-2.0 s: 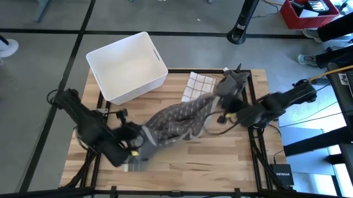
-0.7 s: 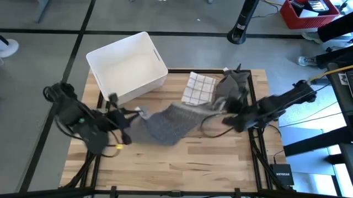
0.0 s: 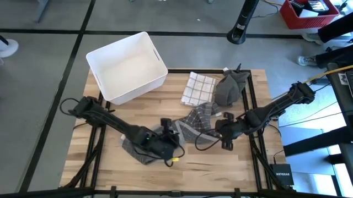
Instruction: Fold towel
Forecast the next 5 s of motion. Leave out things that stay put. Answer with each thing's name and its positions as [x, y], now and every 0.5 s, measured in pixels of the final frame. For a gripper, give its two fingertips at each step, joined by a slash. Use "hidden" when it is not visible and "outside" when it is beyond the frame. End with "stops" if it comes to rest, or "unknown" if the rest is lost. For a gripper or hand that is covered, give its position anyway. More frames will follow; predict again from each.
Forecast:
gray checked towel: [170, 135] [172, 136] [173, 136] [173, 136] [174, 136] [174, 136] [174, 136] [177, 134] [182, 124] [184, 103] [181, 111]
robot's left gripper: [179, 133]/[179, 133] [183, 132]/[183, 132] [184, 131]/[184, 132] [159, 120]/[161, 126] [128, 131]/[131, 135] [124, 133]/[127, 137] [126, 136]/[129, 140] [133, 138]/[133, 138] [139, 100]/[139, 100] [127, 66]/[128, 66] [119, 51]/[120, 52]
robot's right gripper: [216, 138]/[217, 130] [185, 140]/[186, 131] [181, 139]/[181, 138] [186, 142]/[186, 142] [187, 142]/[187, 142] [187, 143]/[187, 143] [187, 143]/[187, 143] [189, 140]/[189, 140] [205, 114]/[205, 114] [231, 75]/[231, 75] [240, 58]/[240, 58]

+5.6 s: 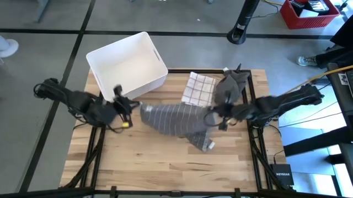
gray checked towel: [179, 122] [178, 125] [177, 129] [176, 131] [176, 131] [176, 131] [180, 127] [184, 123] [189, 108] [194, 77] [192, 58]
robot's left gripper: [142, 102]/[142, 103] [146, 122]/[146, 122] [146, 124]/[146, 125] [146, 124]/[147, 125] [147, 125]/[147, 125] [147, 125]/[147, 125] [147, 125]/[147, 125] [153, 121]/[153, 122] [145, 79]/[146, 79] [130, 38]/[131, 39] [122, 26]/[123, 27]
robot's right gripper: [209, 110]/[209, 110] [201, 135]/[201, 134] [211, 143]/[211, 138] [214, 134]/[214, 128] [206, 131]/[209, 127] [204, 134]/[208, 128] [205, 132]/[207, 130] [205, 122]/[205, 122] [220, 83]/[220, 82] [248, 29]/[248, 29] [269, 11]/[269, 11]

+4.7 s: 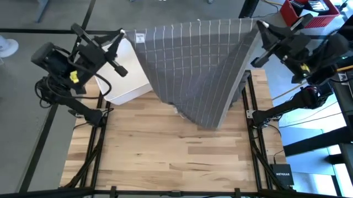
gray checked towel: [196, 65] [189, 53] [193, 61] [194, 82] [192, 101] [183, 97] [177, 74] [176, 70] [177, 96] [179, 122] [179, 136]
robot's left gripper: [125, 30]/[126, 31] [107, 9]/[108, 10] [120, 17]/[121, 18] [138, 63]/[138, 64] [132, 100]/[132, 101] [107, 55]/[108, 57] [100, 18]/[101, 19] [102, 21]/[103, 22] [120, 93]/[120, 94] [133, 132]/[133, 133] [138, 167]/[138, 168]
robot's right gripper: [256, 21]/[256, 21] [281, 1]/[281, 1] [267, 5]/[267, 5] [241, 42]/[241, 42] [231, 86]/[231, 86] [250, 43]/[250, 42] [256, 9]/[256, 8] [260, 6]/[260, 5] [243, 60]/[244, 60] [232, 114]/[232, 114] [217, 165]/[217, 165]

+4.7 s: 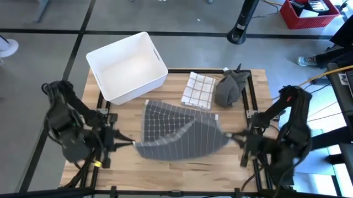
gray checked towel: [180, 133] [179, 138] [179, 144] [178, 146] [176, 141] [176, 137] [176, 134] [175, 132] [175, 131] [175, 135] [169, 134]
robot's left gripper: [135, 143]/[135, 144] [136, 182]/[136, 183] [142, 163]/[142, 164] [142, 133]/[142, 133] [142, 120]/[142, 120] [139, 107]/[140, 108] [141, 104]/[141, 104] [140, 102]/[142, 103] [149, 120]/[151, 124] [144, 139]/[145, 144] [137, 120]/[140, 124]
robot's right gripper: [224, 135]/[224, 135] [218, 176]/[218, 176] [217, 160]/[217, 160] [213, 142]/[213, 142] [212, 133]/[212, 133] [216, 117]/[216, 117] [215, 113]/[215, 113] [214, 111]/[216, 109] [212, 122]/[216, 116] [202, 147]/[204, 140] [196, 158]/[196, 151]

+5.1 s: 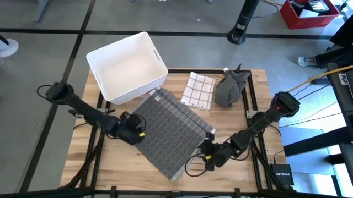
gray checked towel: [168, 134] [168, 135] [172, 141] [175, 145] [177, 148] [179, 152] stops
robot's left gripper: [141, 123]/[143, 127] [139, 135]/[142, 138] [151, 162]/[153, 165] [154, 133]/[156, 138] [146, 140]/[148, 144] [143, 120]/[146, 124] [140, 122]/[143, 125] [145, 126]/[147, 130] [145, 126]/[147, 128] [147, 129]/[147, 130] [147, 129]/[147, 129]
robot's right gripper: [196, 155]/[197, 147] [200, 147]/[202, 140] [215, 141]/[215, 134] [197, 151]/[198, 143] [201, 156]/[200, 149] [202, 143]/[202, 136] [206, 140]/[207, 133] [206, 139]/[207, 132] [207, 138]/[208, 131] [219, 128]/[222, 124] [217, 129]/[220, 127]

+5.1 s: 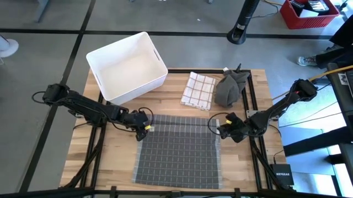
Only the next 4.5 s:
gray checked towel: [179, 152] [178, 152] [178, 152] [178, 152] [179, 147] [180, 140] [180, 139] [179, 138] [177, 141] [174, 145]
robot's left gripper: [147, 129]/[147, 129] [147, 129]/[147, 129] [147, 129]/[147, 129] [148, 128]/[148, 128] [147, 116]/[147, 116] [146, 106]/[146, 106] [147, 101]/[149, 103] [150, 117]/[152, 123] [140, 134]/[142, 139] [144, 141]/[145, 147]
robot's right gripper: [217, 129]/[220, 127] [216, 131]/[219, 129] [214, 133]/[217, 130] [214, 132]/[214, 132] [217, 122]/[218, 121] [220, 116]/[221, 115] [221, 115]/[223, 112] [219, 124]/[223, 117] [208, 146]/[210, 139] [204, 146]/[205, 138]

